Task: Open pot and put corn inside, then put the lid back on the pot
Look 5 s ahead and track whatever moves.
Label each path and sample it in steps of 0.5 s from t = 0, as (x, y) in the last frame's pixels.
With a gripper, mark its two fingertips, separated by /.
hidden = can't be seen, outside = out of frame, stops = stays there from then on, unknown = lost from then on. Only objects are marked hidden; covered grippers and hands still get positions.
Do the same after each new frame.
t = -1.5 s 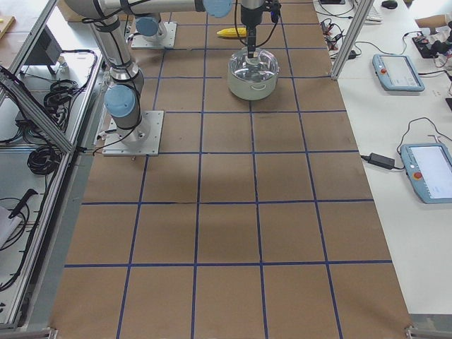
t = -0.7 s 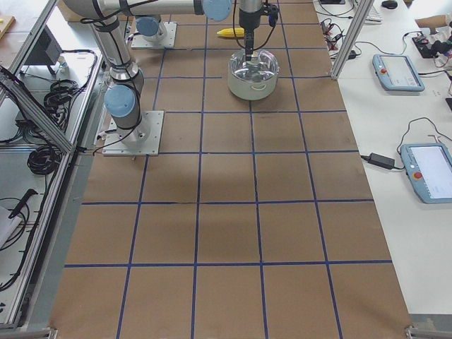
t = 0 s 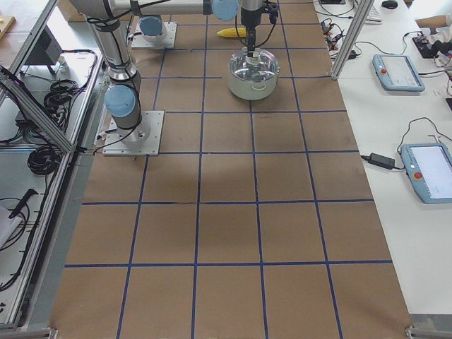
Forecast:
glass pot lid: (254, 64) (254, 64) (254, 64) (254, 64) (254, 64) (254, 64) (254, 64) (254, 64) (254, 64) (255, 61) (261, 55)
robot's left gripper: (242, 4)/(245, 11) (239, 21)/(242, 29) (238, 27)/(239, 35) (239, 28)/(239, 37) (240, 30)/(240, 35) (239, 24)/(239, 26) (234, 4)/(234, 5) outside outside stops
robot's right gripper: (250, 43)/(251, 57) (256, 47)/(257, 60) (258, 47)/(259, 59) (255, 45)/(256, 57) (253, 45)/(256, 57) (253, 49)/(256, 61) (254, 51)/(257, 62) (255, 54)/(257, 62) (255, 55)/(257, 62) (257, 52)/(259, 58) (263, 43)/(265, 50)

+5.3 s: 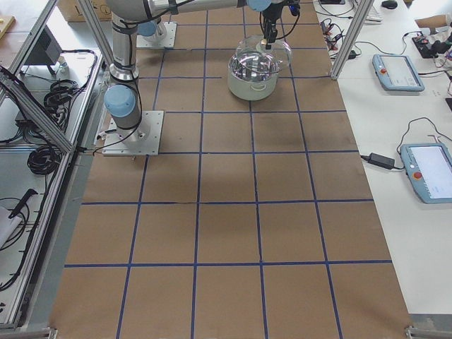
glass pot lid: (264, 54) (253, 51) (242, 49) (240, 54) (239, 58) (238, 61) (239, 62) stops
yellow corn cob: hidden hidden hidden hidden (250, 40) (251, 44) (252, 52) (254, 60) (254, 66) (255, 73) (256, 76)
robot's left gripper: outside outside outside (248, 20)/(248, 23) (252, 38)/(253, 40) (264, 47)/(265, 49) (264, 55)/(265, 58) (262, 57)/(263, 60) (265, 57)/(266, 60) (264, 53)/(269, 63) (265, 44)/(269, 55)
robot's right gripper: (266, 42)/(268, 49) (258, 41)/(261, 48) (244, 37)/(246, 44) (242, 45)/(244, 53) (240, 47)/(241, 55) (241, 48)/(242, 56) (242, 49)/(244, 57) (242, 50)/(243, 58) stops

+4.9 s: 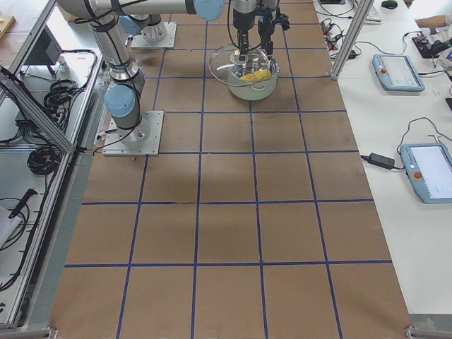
glass pot lid: (239, 65) (241, 65) (242, 66) (241, 66) (241, 66) (241, 65) (241, 65) (244, 63) (247, 61) (250, 60) (253, 59)
robot's left gripper: (265, 48)/(269, 59) (266, 23)/(267, 33) outside outside outside stops
robot's right gripper: (241, 53)/(242, 60) (243, 53)/(244, 61) (243, 53)/(244, 61) (243, 53)/(244, 61) (243, 53)/(244, 61) (243, 52)/(244, 60) (242, 52)/(244, 60) (246, 52)/(247, 60) (248, 48)/(249, 55) (251, 49)/(253, 56) (255, 48)/(257, 55)

